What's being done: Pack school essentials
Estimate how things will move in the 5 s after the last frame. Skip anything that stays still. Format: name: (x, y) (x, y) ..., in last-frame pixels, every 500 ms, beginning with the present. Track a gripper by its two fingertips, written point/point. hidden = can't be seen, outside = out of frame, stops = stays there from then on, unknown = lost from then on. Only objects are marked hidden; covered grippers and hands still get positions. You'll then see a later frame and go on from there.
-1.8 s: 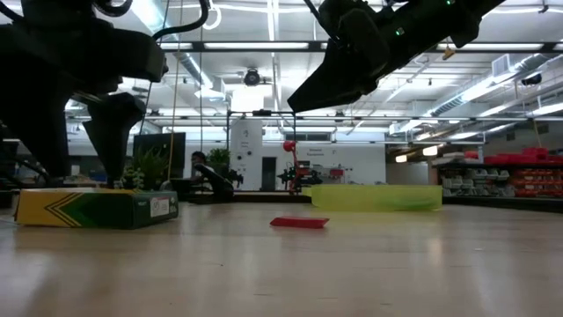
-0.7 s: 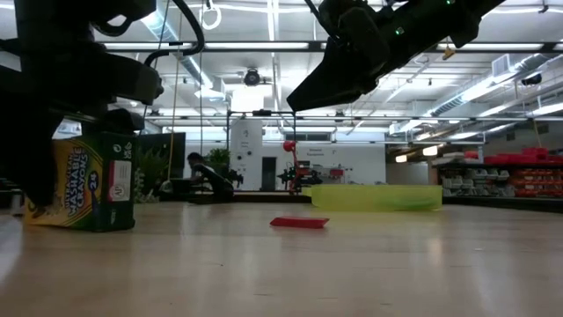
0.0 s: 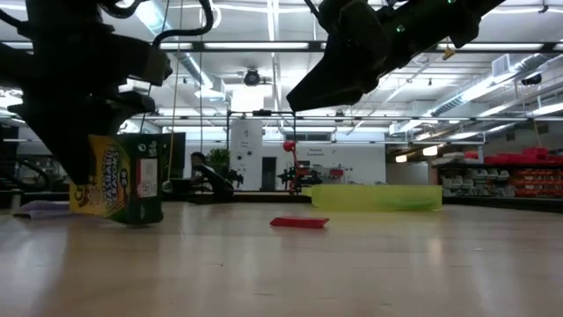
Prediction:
yellow and green crayon box: (117, 179) (163, 166) (223, 148) (273, 128) (299, 113) (321, 123) (348, 149) (358, 165) (355, 168) (355, 172) (356, 180)
robot's left gripper: (105, 181)/(91, 184) (144, 170)/(137, 172) (196, 164)/(193, 166) (253, 144)/(255, 144) (279, 123)/(283, 122) (306, 133)/(310, 134) (330, 158)/(333, 159) (335, 174)/(339, 174) (329, 177)/(333, 176) stops
robot's right gripper: (289, 103)/(292, 110) (285, 88)/(288, 98) (285, 92)/(290, 100) (346, 91)/(350, 94) (378, 96)/(383, 94) (390, 77)/(393, 82) (397, 56)/(398, 65) (397, 60)/(398, 68) (397, 59)/(398, 67) stops

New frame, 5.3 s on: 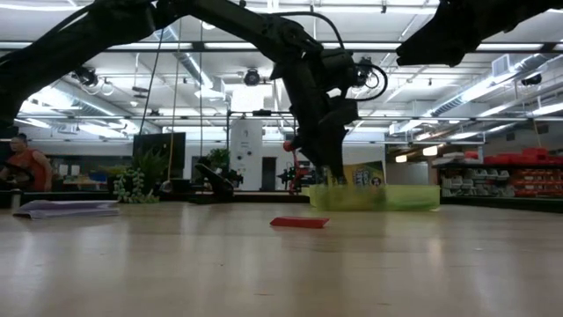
yellow and green crayon box: (356, 185) (354, 187) (350, 196) stops
robot's left gripper: (329, 177)/(339, 175) (329, 168)/(337, 172) (335, 150)/(339, 155) (320, 152)/(322, 155) (318, 163)/(318, 165) (296, 159)/(296, 161) (257, 143)/(257, 144) (224, 121)/(224, 121) (183, 158)/(183, 159) (133, 178)/(127, 179) (125, 166)/(80, 175)
robot's right gripper: (396, 55)/(397, 64) (396, 56)/(397, 64) (396, 56)/(396, 64) (417, 21)/(402, 37) (439, 61)/(428, 79) (430, 59)/(423, 77) (417, 50)/(412, 67) (413, 46)/(409, 63) (394, 34)/(392, 50) (367, 69)/(369, 76) (337, 78)/(338, 85)

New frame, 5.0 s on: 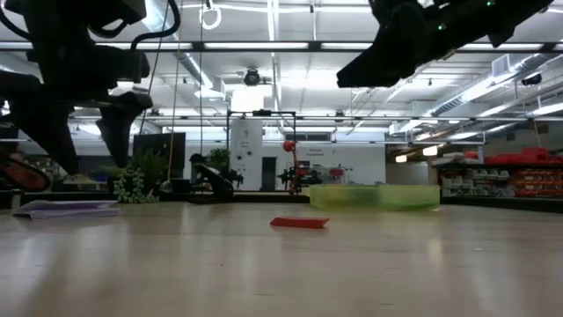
folded purple paper: (67, 210) (67, 210) (67, 210) (67, 210) (68, 209) (71, 206) (73, 203) (73, 201) (74, 199) (74, 200) (79, 195)
robot's left gripper: (125, 166)/(80, 175) (131, 142)/(96, 141) (92, 147)/(44, 153) (80, 157)/(18, 188) (81, 167)/(29, 209) (84, 162)/(44, 199) (80, 167)/(53, 198) (81, 174)/(67, 193) (84, 184)/(77, 195) (81, 192)/(78, 196) (85, 185)/(85, 185)
robot's right gripper: (337, 78)/(338, 85) (329, 83)/(329, 89) (329, 83)/(329, 88) (325, 75)/(325, 79) (323, 75)/(323, 80) (323, 73)/(323, 80) (324, 72)/(323, 79) stops

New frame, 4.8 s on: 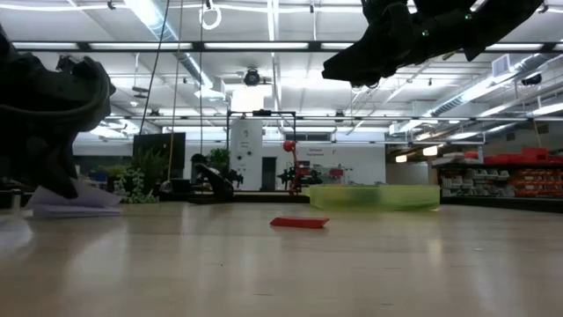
folded purple paper: (74, 200) (86, 187) (102, 176) (122, 166) (139, 159) (152, 152) (161, 141) (174, 136) stops
robot's left gripper: (78, 193)/(78, 193) (94, 170)/(94, 170) (115, 149)/(115, 149) (133, 135)/(133, 135) (148, 131)/(148, 131) (157, 125)/(157, 125) (167, 109)/(167, 109) (181, 104)/(181, 104) stops
robot's right gripper: (324, 68)/(322, 76) (324, 68)/(322, 77) (324, 65)/(322, 75) (324, 64)/(323, 74) (315, 95)/(315, 103) (271, 117)/(271, 128) (247, 105)/(246, 128) (245, 117)/(243, 146) (247, 114)/(244, 147) (246, 113)/(242, 147) (251, 113)/(248, 146)

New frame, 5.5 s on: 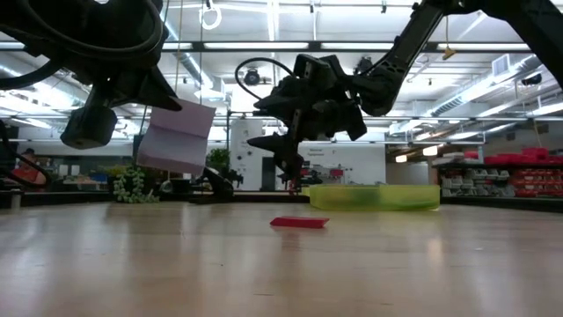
folded purple paper: (177, 136) (185, 130) (194, 125) (207, 125) (216, 129) (228, 132) (236, 132) (237, 133) (237, 132) (239, 134) (243, 139)
robot's left gripper: (182, 103)/(182, 104) (193, 89)/(193, 89) (200, 88)/(200, 88) (212, 88)/(212, 88) (224, 94)/(224, 94) (234, 96)/(234, 96) (246, 99)/(246, 99) (246, 100)/(246, 100) (243, 110)/(242, 111) (240, 119)/(240, 121) (241, 116)/(237, 132)
robot's right gripper: (256, 106)/(250, 140) (248, 84)/(241, 121) (232, 94)/(231, 130) (237, 94)/(236, 132) (249, 101)/(247, 138) (249, 108)/(246, 143) (254, 97)/(248, 132) (253, 104)/(249, 126) (252, 114)/(250, 120) (252, 119)/(252, 121) (253, 120)/(253, 122)

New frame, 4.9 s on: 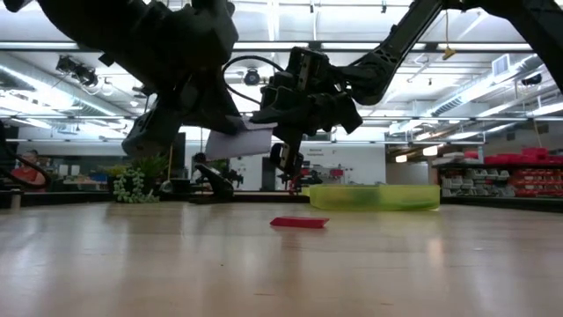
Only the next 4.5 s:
folded purple paper: (240, 137) (255, 146) (272, 148) (305, 142) (338, 157) (374, 164) (395, 167) (402, 177) (403, 183) (401, 184)
robot's left gripper: (240, 118)/(237, 129) (213, 119)/(205, 143) (205, 152)/(196, 168) (235, 170)/(229, 179) (232, 164)/(227, 169) (233, 149)/(230, 153) (220, 125)/(218, 128) (208, 112)/(205, 114) (202, 106)/(200, 107) (202, 105)/(200, 107)
robot's right gripper: (253, 119)/(253, 121) (262, 138)/(262, 140) (278, 134)/(279, 136) (309, 126)/(309, 127) (338, 144)/(339, 145) (373, 150)/(374, 151) (396, 153)/(397, 154) (393, 163)/(393, 164) (403, 179)/(404, 180) (394, 169)/(400, 176)

